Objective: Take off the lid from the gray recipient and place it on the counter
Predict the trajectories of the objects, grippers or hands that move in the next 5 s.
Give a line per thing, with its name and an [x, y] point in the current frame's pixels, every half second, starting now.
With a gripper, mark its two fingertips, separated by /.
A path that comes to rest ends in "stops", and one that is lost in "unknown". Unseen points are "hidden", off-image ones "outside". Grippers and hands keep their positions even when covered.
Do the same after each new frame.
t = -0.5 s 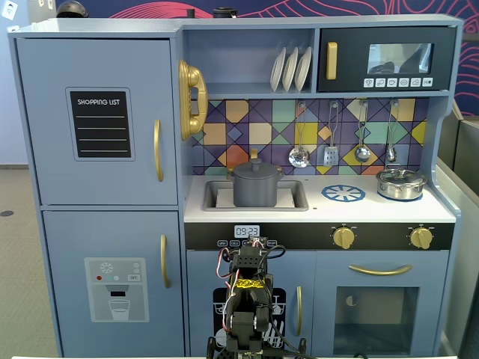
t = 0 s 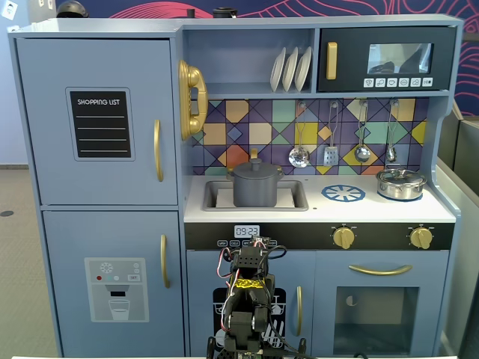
gray round lid: [255, 169] [255, 169] [255, 169] [255, 169] [255, 169] [256, 168] [270, 162] [293, 170] [316, 189] [335, 205] [336, 204]
black robot gripper: [254, 271]/[263, 271] [250, 227]/[262, 227] [245, 182]/[261, 182] [246, 170]/[261, 170] [248, 166]/[261, 166] [251, 162]/[261, 162] [265, 156]/[274, 157] [288, 164]/[297, 165] [312, 183]/[321, 184] [331, 199]/[340, 199] [332, 197]/[342, 197]

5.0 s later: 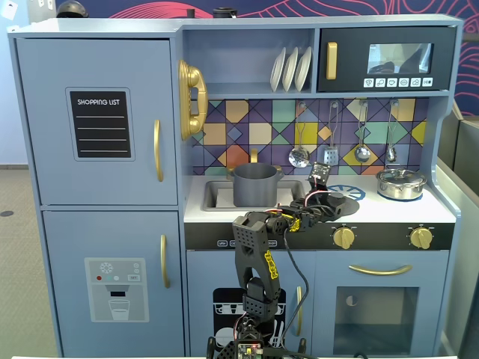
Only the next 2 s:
black robot gripper: [332, 197]/[342, 197] [298, 217]/[309, 218] [265, 237]/[275, 238] [251, 271]/[257, 271] [250, 271]/[257, 271]

